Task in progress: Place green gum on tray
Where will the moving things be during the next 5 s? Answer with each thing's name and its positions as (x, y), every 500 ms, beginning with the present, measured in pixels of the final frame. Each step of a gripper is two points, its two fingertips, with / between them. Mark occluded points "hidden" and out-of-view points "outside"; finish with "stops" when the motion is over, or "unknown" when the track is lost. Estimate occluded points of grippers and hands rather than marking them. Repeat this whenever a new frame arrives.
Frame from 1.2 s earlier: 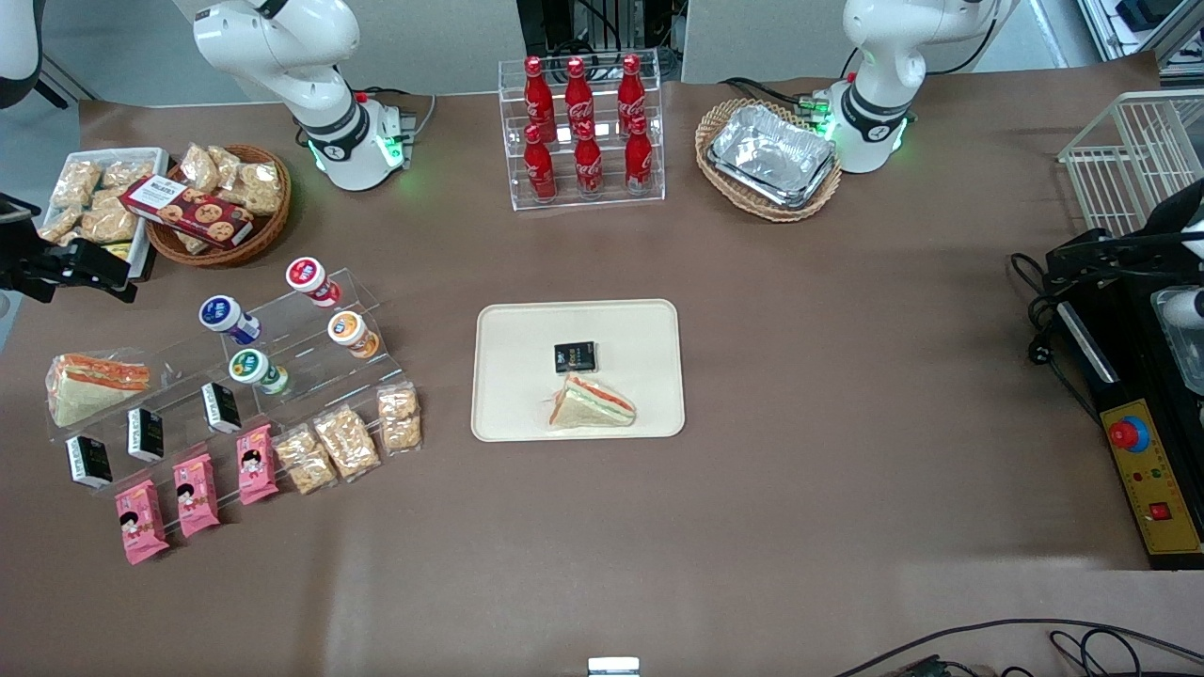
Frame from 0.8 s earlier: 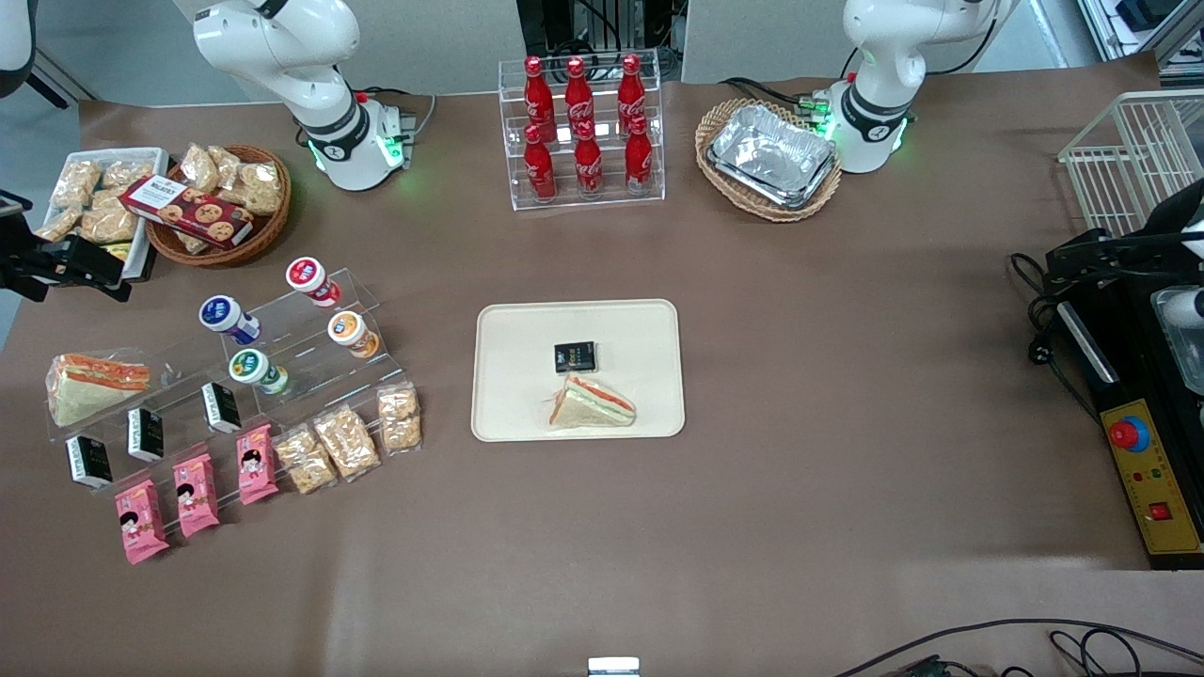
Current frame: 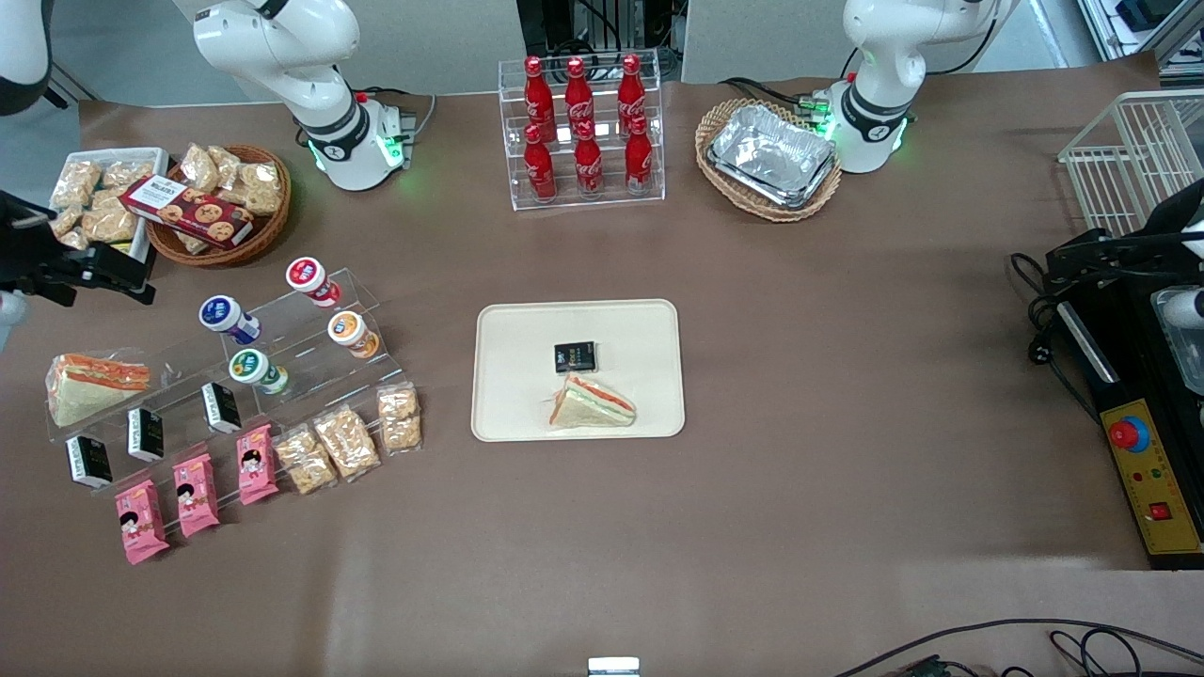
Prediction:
green gum bottle: (258, 370) (258, 370) (258, 370) (258, 370) (258, 370) (258, 370) (258, 370) (257, 371) (254, 374) (227, 345) (270, 312)
gripper: (81, 300)/(152, 298) (99, 308)/(168, 306) (144, 338)/(207, 335) (194, 355)/(250, 350) (214, 356)/(269, 350) (218, 367)/(271, 361) (227, 375)/(275, 369) (234, 372)/(278, 365) (235, 375)/(268, 369) (179, 344)/(216, 335) (232, 310)/(270, 301)

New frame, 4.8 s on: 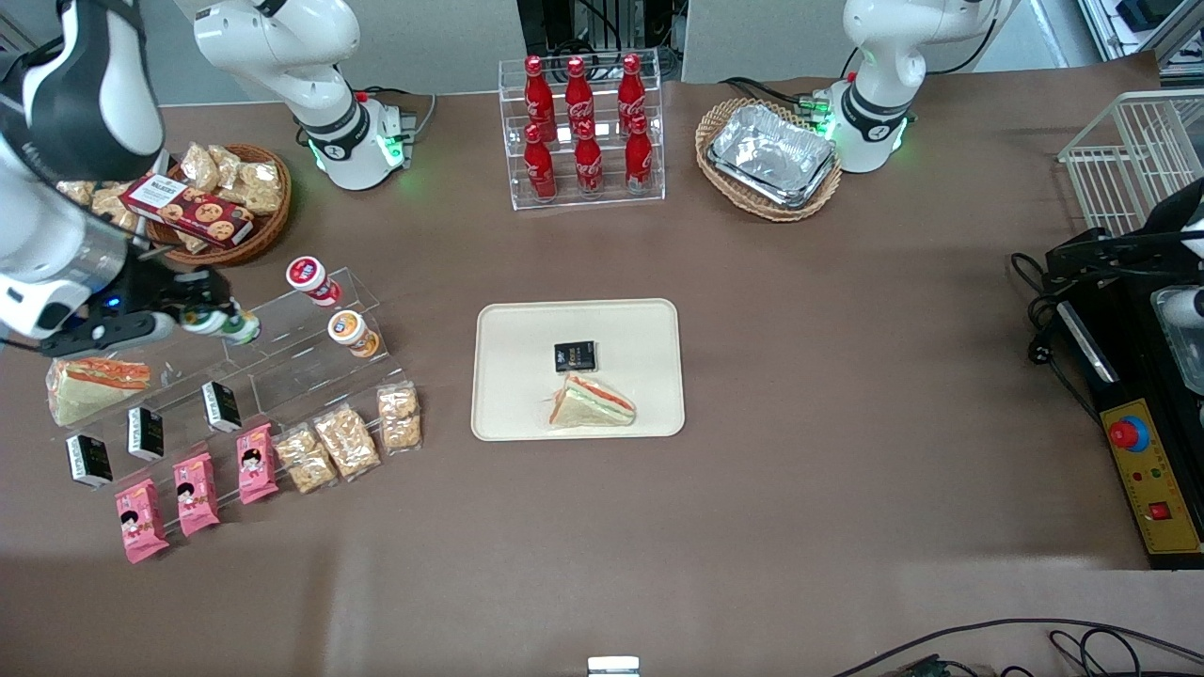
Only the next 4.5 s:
green gum bottle: (224, 323) (334, 297) (451, 301) (502, 310) (513, 325) (515, 337) stops
gripper: (193, 322)/(231, 313) (313, 291)/(351, 285) (428, 294)/(464, 289) (490, 307)/(522, 302) (496, 320)/(527, 314) (502, 333)/(532, 328) (501, 340)/(531, 335) (488, 344)/(536, 339) (417, 360)/(471, 359) (305, 340)/(365, 342)

